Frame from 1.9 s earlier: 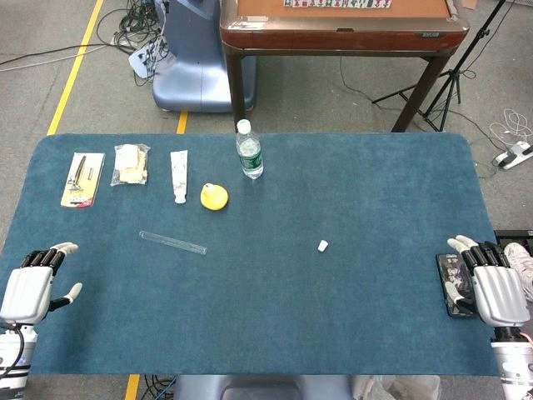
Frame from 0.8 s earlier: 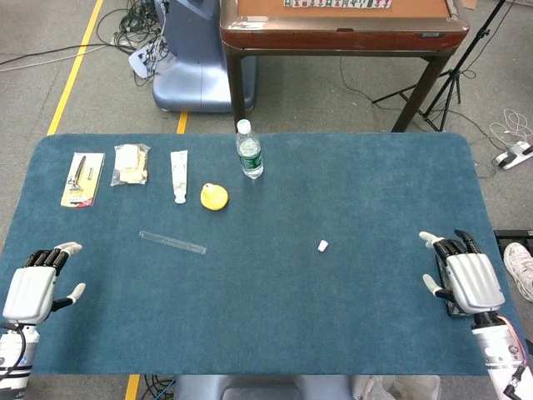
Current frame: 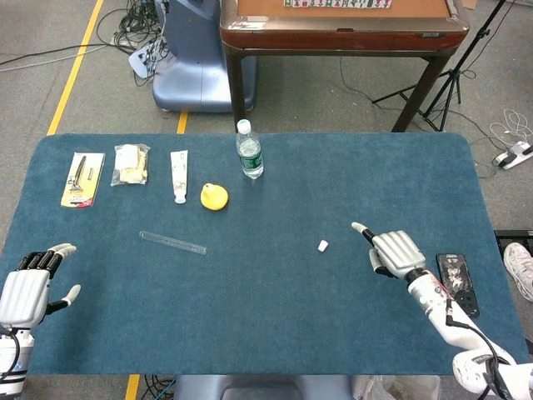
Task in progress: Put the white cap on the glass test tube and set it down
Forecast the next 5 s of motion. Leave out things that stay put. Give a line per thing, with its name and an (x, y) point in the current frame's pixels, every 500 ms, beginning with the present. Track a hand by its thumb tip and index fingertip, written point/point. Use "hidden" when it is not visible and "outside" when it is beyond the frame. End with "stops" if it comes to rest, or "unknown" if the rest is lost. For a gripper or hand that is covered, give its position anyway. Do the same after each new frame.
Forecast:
left robot hand: (79, 287)/(75, 248) (81, 288)/(77, 249) (80, 288)/(77, 251) (82, 288)/(78, 251) (82, 288)/(79, 251) (85, 285)/(83, 248) (109, 274)/(108, 245) (146, 261)/(148, 243) (168, 253)/(180, 231) (174, 251)/(180, 236) (172, 249)/(176, 238)
right robot hand: (371, 250)/(379, 252) (357, 254)/(365, 256) (345, 259)/(352, 259) (343, 262)/(350, 262) (339, 267)/(347, 265) (342, 261)/(349, 259) (357, 241)/(358, 235) (374, 230)/(372, 220) (376, 231)/(374, 222) (377, 233)/(376, 225) (380, 234)/(380, 228)

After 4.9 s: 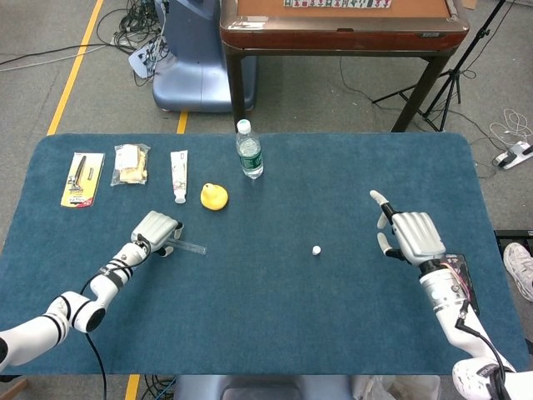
right robot hand: (380, 234)/(380, 227) (381, 235)/(381, 229) (387, 234)/(388, 230) (372, 234)/(363, 220) (350, 239)/(344, 230) (329, 245)/(325, 238) (318, 252)/(313, 242) stops

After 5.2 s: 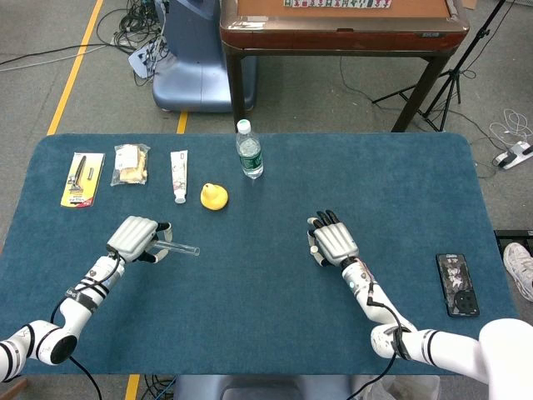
glass test tube: (165, 245) (168, 237) (191, 237) (209, 236) (218, 238) (217, 237) (220, 237) (220, 236) (219, 234) (218, 233) (227, 232)
small white cap: (314, 249) (298, 233) (282, 223) (263, 217) (251, 220) (250, 223) (251, 222) (250, 223) (249, 223) (249, 225) (258, 227)
left robot hand: (167, 250)/(168, 241) (175, 242)/(176, 231) (198, 240)/(199, 229) (217, 239)/(217, 229) (224, 241)/(225, 231) stops
right robot hand: (315, 252)/(312, 245) (300, 237)/(297, 227) (286, 227)/(280, 217) (266, 223)/(261, 212) (254, 225)/(248, 214) (253, 227)/(248, 217) (255, 226)/(250, 216) (253, 228)/(248, 217) (251, 228)/(246, 218) (251, 229)/(247, 220) (255, 242)/(238, 200)

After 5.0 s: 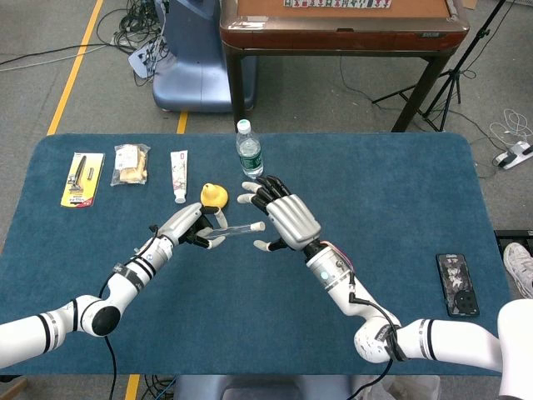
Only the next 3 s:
glass test tube: (227, 232) (218, 246) (221, 258) (223, 255) stops
small white cap: (258, 227) (250, 248) (252, 265) (254, 264) stops
left robot hand: (224, 238)/(225, 227) (215, 251)/(217, 241) (217, 262)/(218, 252) (220, 261)/(223, 250) (212, 254)/(217, 237) (159, 243)/(162, 223) (103, 255)/(101, 242)
right robot hand: (255, 242)/(238, 200) (274, 236)/(259, 189) (298, 232)/(286, 182) (299, 230)/(288, 181) (312, 228)/(302, 178) (357, 230)/(349, 187) (400, 249)/(398, 208)

